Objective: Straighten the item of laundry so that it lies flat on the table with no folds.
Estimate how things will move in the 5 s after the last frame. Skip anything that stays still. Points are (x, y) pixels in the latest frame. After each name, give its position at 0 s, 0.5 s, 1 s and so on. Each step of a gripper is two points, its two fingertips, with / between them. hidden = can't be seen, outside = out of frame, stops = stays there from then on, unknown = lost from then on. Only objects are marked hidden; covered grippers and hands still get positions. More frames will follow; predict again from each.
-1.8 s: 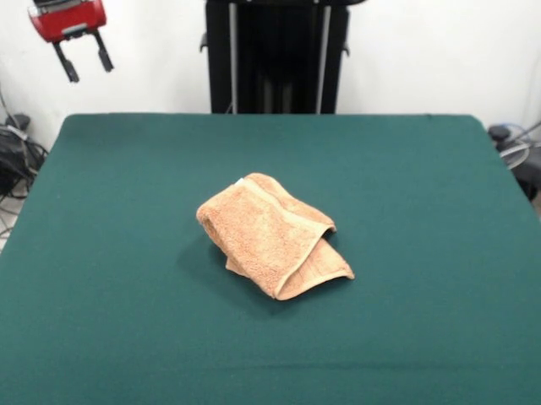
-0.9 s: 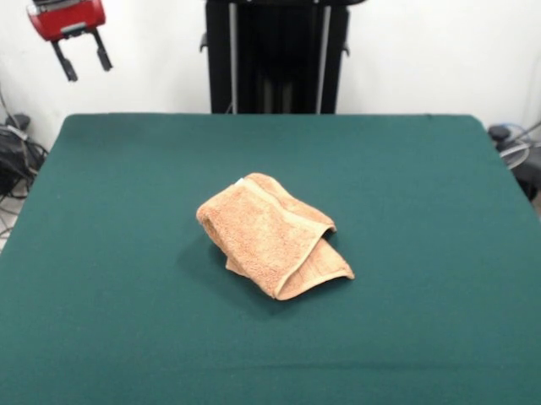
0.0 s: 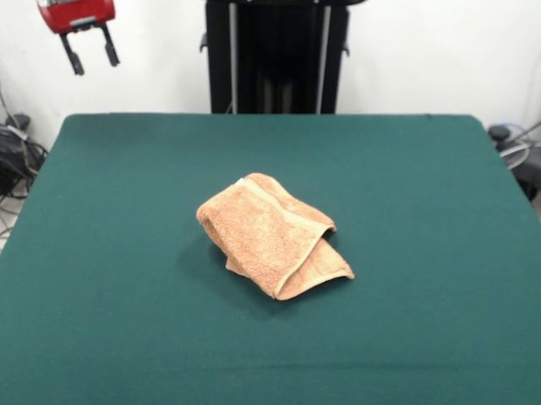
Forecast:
gripper: (118, 68)/(93, 75) (104, 71)/(78, 79) (76, 72)/(51, 81) (49, 76)/(22, 84) (53, 66)/(26, 74) (73, 59)/(46, 65) (107, 47)/(81, 53) (147, 29)/(122, 36) (175, 13)/(150, 19) outside/(173, 5) outside

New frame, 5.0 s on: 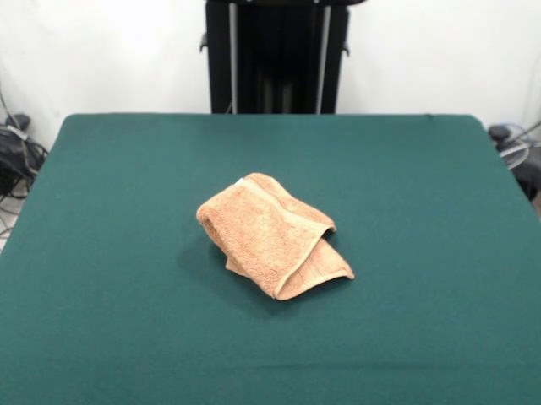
gripper: outside outside outside outside outside outside outside outside outside (1, 10)/outside outside

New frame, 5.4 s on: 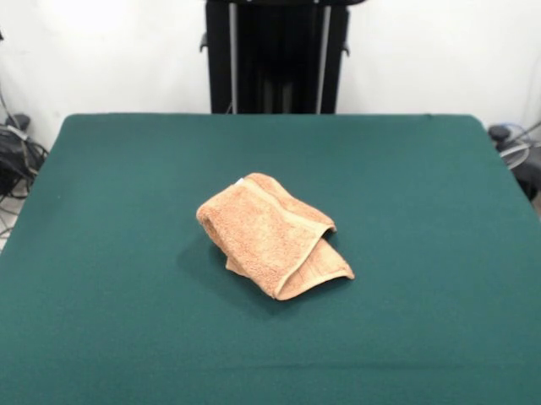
gripper: outside (6, 81)/outside (20, 120)/outside (28, 158)/outside (25, 146)/outside outside outside stops

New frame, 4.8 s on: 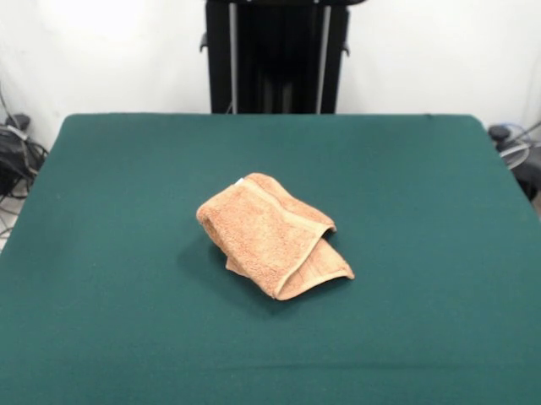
gripper: outside outside (40, 41)/(2, 45) (101, 35)/(64, 41) (153, 31)/(118, 37) (231, 17)/(195, 21) outside outside outside (336, 17)/(301, 18) (304, 48)/(270, 46)

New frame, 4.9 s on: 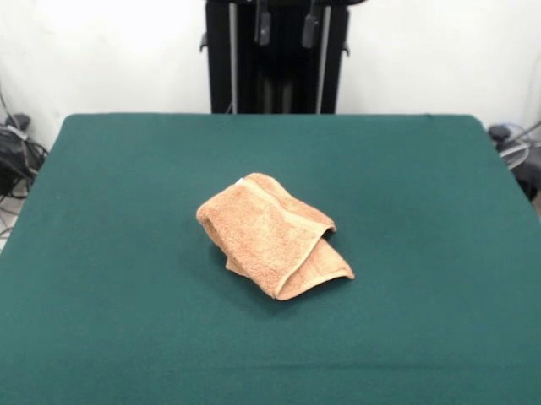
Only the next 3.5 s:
gripper: (306, 46)/(272, 44) (301, 68)/(269, 67) (311, 82)/(282, 82) (312, 98)/(284, 98) (312, 111)/(286, 111) (318, 115)/(293, 116) (324, 115)/(298, 117) (339, 120)/(313, 122)

